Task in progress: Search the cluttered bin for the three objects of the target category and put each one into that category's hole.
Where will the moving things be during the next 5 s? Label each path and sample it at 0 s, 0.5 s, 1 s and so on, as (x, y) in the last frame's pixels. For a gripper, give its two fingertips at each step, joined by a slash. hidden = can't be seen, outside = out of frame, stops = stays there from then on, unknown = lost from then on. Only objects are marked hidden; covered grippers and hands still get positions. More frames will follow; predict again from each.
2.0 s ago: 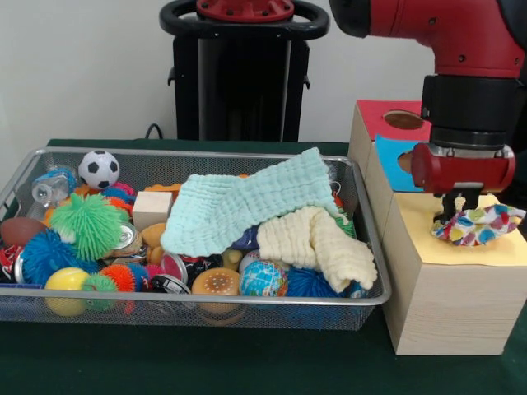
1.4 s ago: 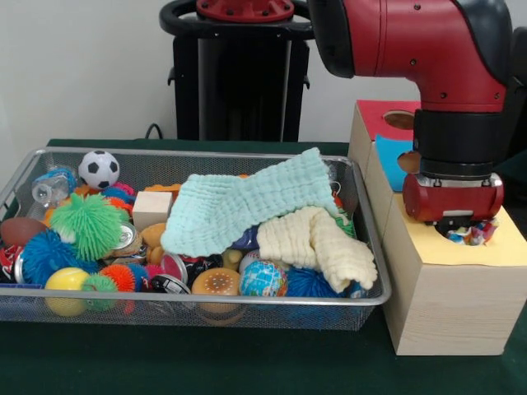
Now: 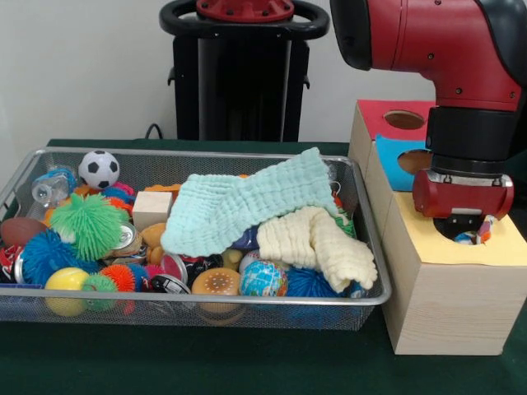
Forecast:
polka-dot cloth: (469, 238) (468, 237) (467, 237) (466, 236) (464, 235) (464, 233) (465, 233) (466, 231) (468, 227) stops
gripper: (461, 273)/(437, 272) (459, 272)/(436, 271) (433, 265)/(433, 265) (430, 264)/(430, 264) (430, 259)/(430, 259) (432, 254)/(432, 254) (432, 254)/(432, 254) (434, 246)/(434, 246) (443, 232)/(443, 232) (448, 227)/(448, 227) (464, 227)/(442, 224)

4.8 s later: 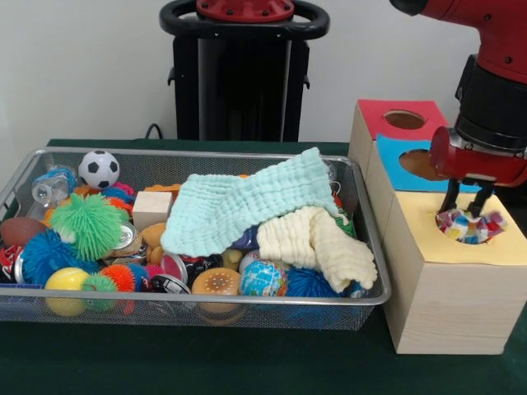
gripper: (451, 227)/(447, 226) (466, 226)/(442, 223) (467, 226)/(441, 222) (454, 224)/(454, 224) (454, 223)/(454, 223) (456, 219)/(456, 219) (461, 217)/(456, 216) (481, 214)/(447, 210) (489, 214)/(454, 210) (506, 209)/(470, 206) (502, 202)/(466, 199)

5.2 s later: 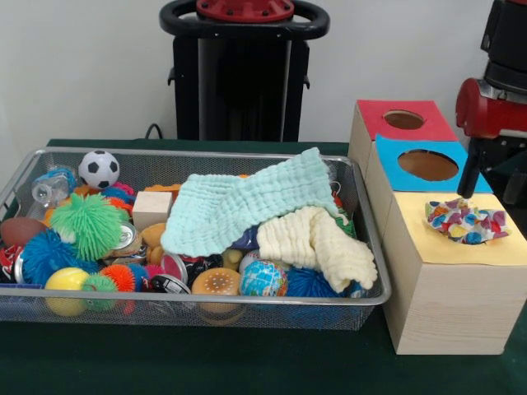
gripper: (500, 200)/(464, 196) (466, 189)/(466, 189) (452, 186)/(452, 186) (443, 187)/(443, 187) (433, 194)/(433, 194) (422, 198)/(422, 198) (423, 198)/(423, 198) (445, 194)/(445, 194) (460, 206)/(460, 206) (467, 240)/(467, 240) (448, 250)/(448, 250)

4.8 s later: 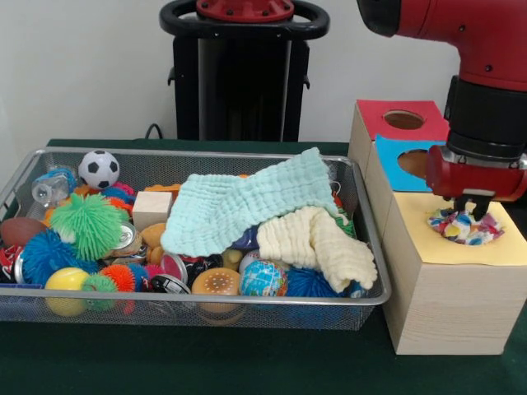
gripper: (456, 249)/(456, 249) (431, 258)/(431, 258) (429, 276)/(429, 276) (435, 264)/(435, 264) (446, 227)/(446, 227) (467, 211)/(467, 211) (490, 212)/(490, 212) (479, 223)/(479, 223) (441, 232)/(441, 232) (429, 240)/(429, 240) (428, 242)/(428, 242)

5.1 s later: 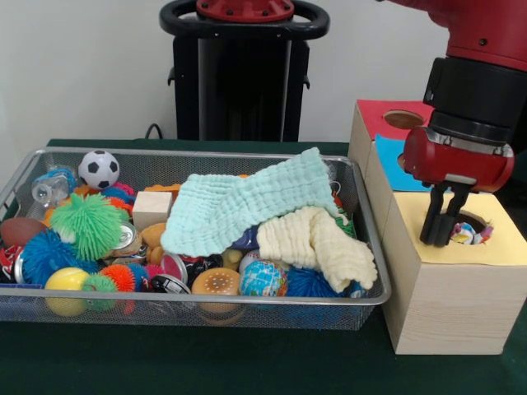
gripper: (429, 242)/(429, 242) (430, 241)/(430, 241) (430, 236)/(430, 236) (446, 235)/(446, 235) (470, 236)/(470, 236) (458, 238)/(458, 238) (437, 263)/(437, 263) (434, 283)/(434, 283) (438, 277)/(438, 277) (452, 247)/(452, 247) (449, 205)/(449, 205)

